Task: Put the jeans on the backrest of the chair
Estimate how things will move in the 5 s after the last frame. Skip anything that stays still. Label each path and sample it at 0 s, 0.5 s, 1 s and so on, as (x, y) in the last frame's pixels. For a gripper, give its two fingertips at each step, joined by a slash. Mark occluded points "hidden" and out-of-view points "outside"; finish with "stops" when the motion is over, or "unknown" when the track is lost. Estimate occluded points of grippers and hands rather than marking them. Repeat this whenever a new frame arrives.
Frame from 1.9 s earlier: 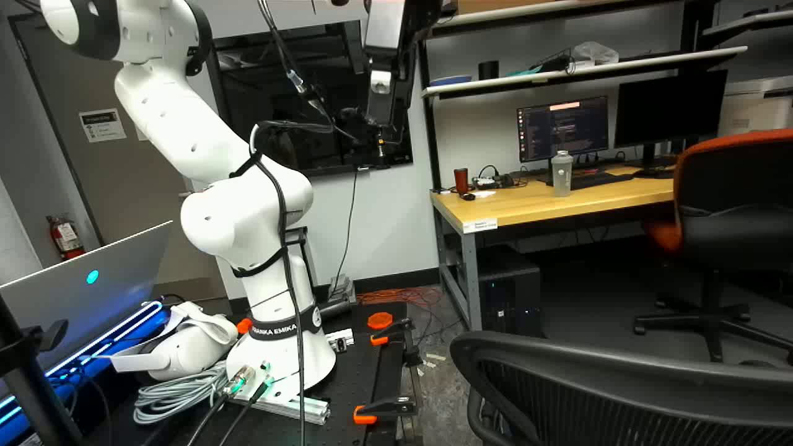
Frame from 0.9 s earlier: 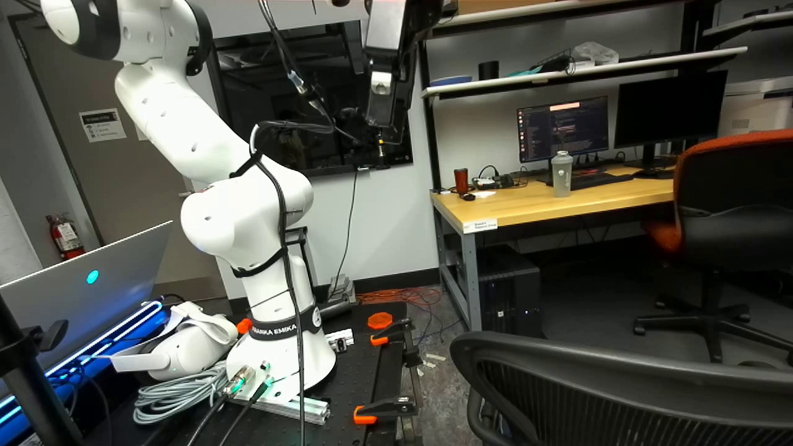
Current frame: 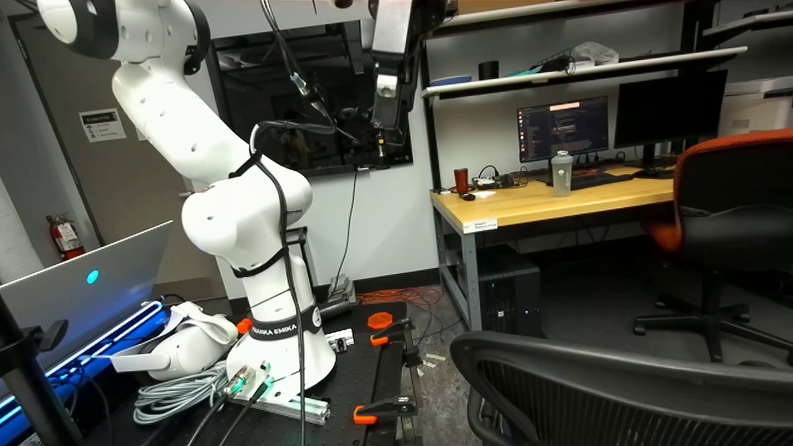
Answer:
gripper: (383, 124)/(394, 142) (446, 130)/(436, 147) (504, 149)/(482, 154) (504, 151)/(482, 155) (544, 170)/(519, 173) (592, 203)/(559, 200) (624, 209)/(591, 204) (625, 227)/(583, 221) (648, 266)/(597, 261) (652, 293)/(602, 286) (642, 307)/(589, 298)

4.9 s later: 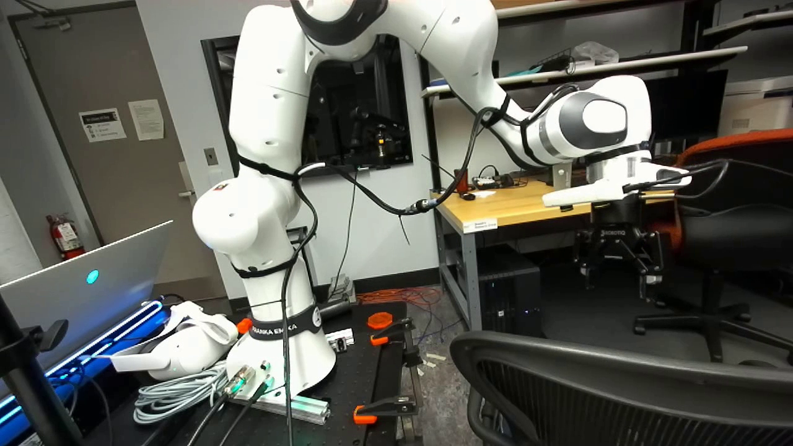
dark blue jeans: hidden hidden hidden hidden hidden hidden hidden hidden (678, 338) (687, 296) (700, 260)
gripper: (647, 299)/(595, 290) (638, 331)/(583, 318) (638, 361)/(582, 345) (650, 385)/(593, 368) (635, 414)/(588, 396) (621, 412)/(606, 406) (628, 385)/(621, 383) (653, 335)/(644, 332) (670, 268)/(660, 267) (684, 191)/(674, 193) (740, 111)/(726, 115)

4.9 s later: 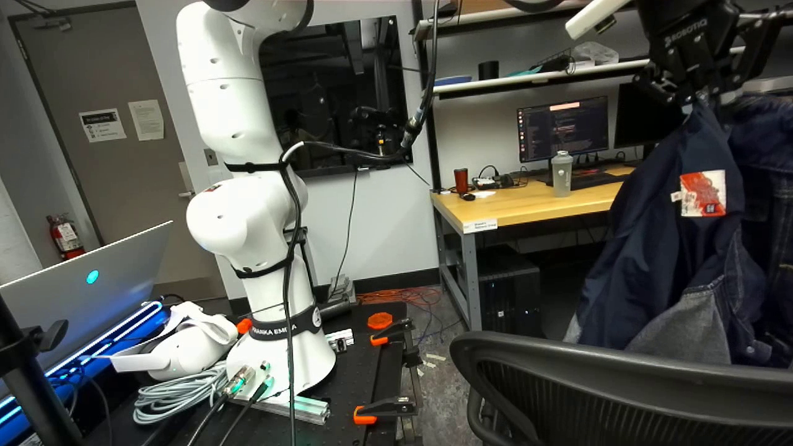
dark blue jeans: (700, 263) (703, 244) (706, 225) (709, 248) (713, 277) (717, 324) (720, 382) stops
gripper: (730, 124)/(717, 128) outside/(777, 0) outside outside outside outside outside outside outside outside/(701, 199) (702, 216)/(620, 219)

